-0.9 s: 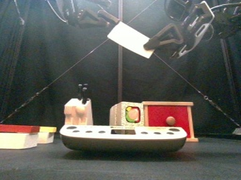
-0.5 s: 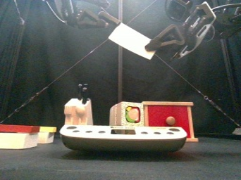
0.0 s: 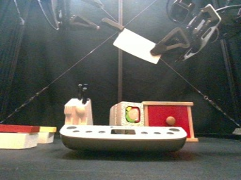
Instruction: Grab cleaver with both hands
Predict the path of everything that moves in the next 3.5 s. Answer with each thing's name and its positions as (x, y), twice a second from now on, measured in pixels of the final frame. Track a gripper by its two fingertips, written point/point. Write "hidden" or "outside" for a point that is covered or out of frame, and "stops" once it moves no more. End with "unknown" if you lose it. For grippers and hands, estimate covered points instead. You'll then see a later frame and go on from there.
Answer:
cleaver with dark handle: (134, 44) (135, 43) (136, 43) (135, 46) (134, 49) (134, 52) (133, 53) (133, 55)
left gripper: (99, 27)/(103, 7) (86, 36)/(90, 20) (89, 39)/(93, 22) (106, 37)/(107, 17) (109, 42)/(108, 22) (109, 44)/(108, 28) (109, 44)/(108, 34) (108, 44)/(108, 40)
right gripper: (151, 52)/(153, 54) (151, 51)/(153, 53) (152, 52)/(154, 53) (151, 54)/(153, 55) (150, 57)/(152, 58) (150, 58)/(152, 60) stops

